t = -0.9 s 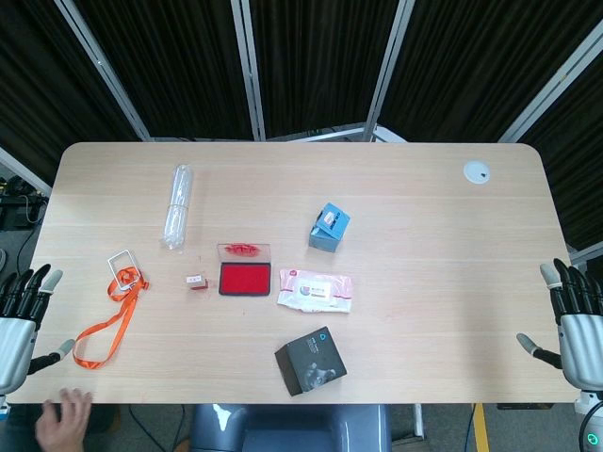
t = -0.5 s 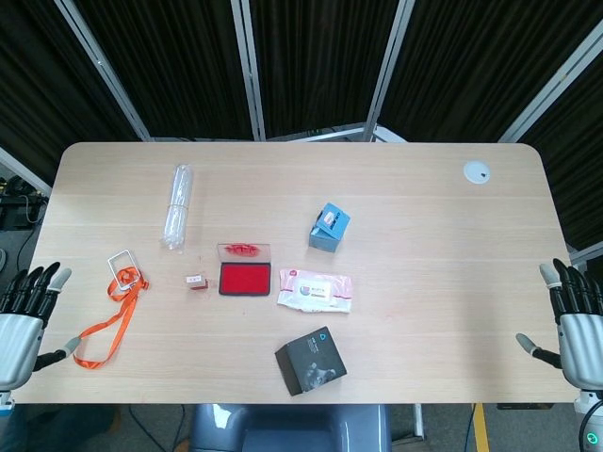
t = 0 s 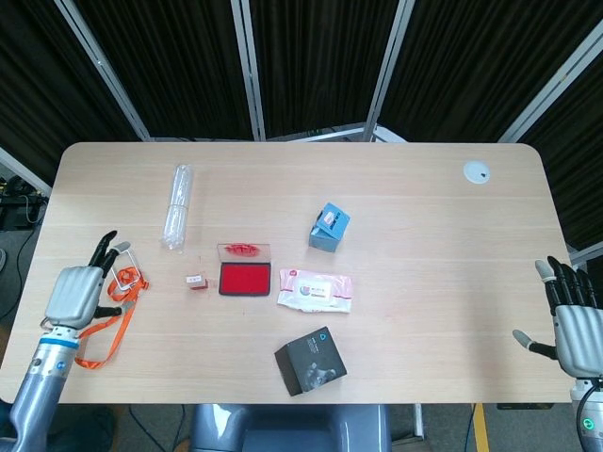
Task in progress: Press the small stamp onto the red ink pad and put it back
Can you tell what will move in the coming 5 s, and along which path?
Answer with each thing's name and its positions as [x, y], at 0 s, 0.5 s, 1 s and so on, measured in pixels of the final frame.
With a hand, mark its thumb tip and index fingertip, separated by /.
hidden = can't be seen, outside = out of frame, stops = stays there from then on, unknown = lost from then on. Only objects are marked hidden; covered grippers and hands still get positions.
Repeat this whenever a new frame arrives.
small white and red stamp: [197, 282] [197, 282] [197, 282] [197, 282] [197, 282] [198, 281] [213, 277] [234, 274] [235, 276] [235, 278] [230, 274]
left robot hand: [132, 304]/[128, 244] [191, 289]/[191, 252] [195, 289]/[196, 260] [198, 288]/[198, 267] [198, 286]/[197, 273] [199, 285]/[198, 274] [214, 283]/[213, 270] [235, 280]/[235, 267] [236, 282]/[235, 269] [237, 283]/[235, 270] [231, 281]/[230, 266]
right robot hand: [514, 331]/[538, 262] [520, 330]/[544, 261] [522, 329]/[547, 260] [524, 328]/[550, 259] [527, 327]/[553, 258] [528, 326]/[555, 257] [530, 325]/[557, 256] [535, 323]/[565, 254] stops

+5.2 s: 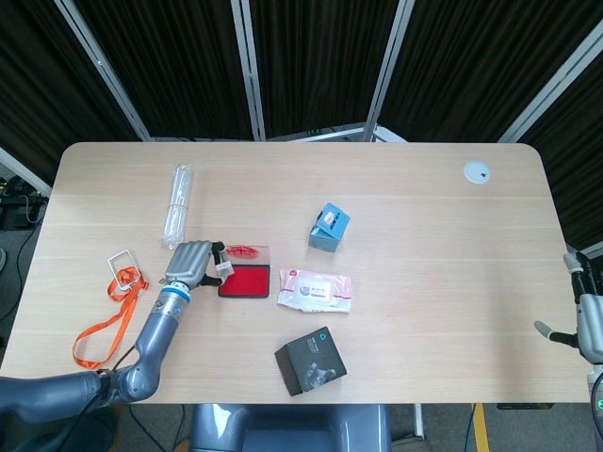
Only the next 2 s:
small white and red stamp: [225, 269] [197, 275] [198, 280] stops
left robot hand: [225, 277]/[224, 261] [198, 281]/[196, 266] [198, 283]/[198, 269] [199, 285]/[202, 263] [185, 290]/[187, 246]

